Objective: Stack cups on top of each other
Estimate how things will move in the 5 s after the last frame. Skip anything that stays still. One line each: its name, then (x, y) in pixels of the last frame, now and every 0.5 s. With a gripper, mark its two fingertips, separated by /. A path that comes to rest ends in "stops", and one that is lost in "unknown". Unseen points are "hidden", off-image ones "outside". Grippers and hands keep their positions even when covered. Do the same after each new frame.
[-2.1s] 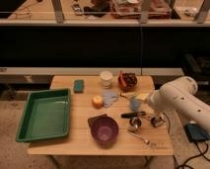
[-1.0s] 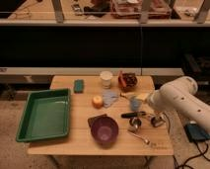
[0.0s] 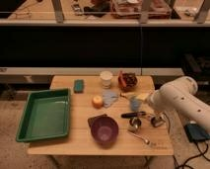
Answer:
small metal cup: (135, 124) (135, 124) (135, 124) (135, 124) (135, 124) (135, 124) (135, 125) (135, 123) (136, 110) (136, 92) (137, 88)
robot's right gripper: (154, 115)/(135, 99) (154, 115)/(135, 99) (151, 116)/(131, 102) (145, 121)/(125, 109) (144, 125)/(124, 114) (144, 127)/(126, 117) (141, 128)/(127, 121) (141, 127)/(128, 120) (141, 113)/(127, 106) (141, 93)/(128, 85) (141, 92)/(129, 85)

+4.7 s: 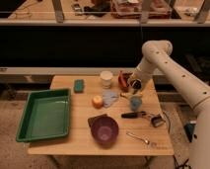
small metal cup: (136, 85) (138, 90) (138, 94) (137, 99) (137, 101) (136, 102) (136, 102) (135, 103) (135, 101) (129, 92) (118, 80)
blue cup: (135, 104) (135, 104) (135, 104) (135, 104) (136, 104) (136, 104) (135, 104) (135, 105) (135, 102) (129, 93) (118, 81)
robot's right gripper: (140, 90)/(128, 83) (143, 94)/(131, 86) (143, 98)/(131, 91) (146, 101)/(129, 91) (146, 102)/(128, 92) (144, 104)/(127, 94) (143, 107)/(125, 98) (138, 107)/(129, 102) (134, 104)/(133, 103) (130, 92)/(129, 92) (115, 79)/(113, 78)

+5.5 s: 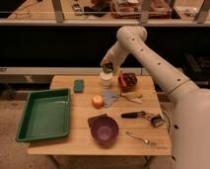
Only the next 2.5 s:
blue cup: (108, 69) (109, 70) (110, 70) (108, 74) (107, 74) (106, 73)
robot's right gripper: (107, 68)/(105, 67) (111, 67)/(107, 63) (110, 71)/(106, 67) (108, 74)/(104, 70) (110, 76)/(101, 68) (112, 77)/(97, 64)

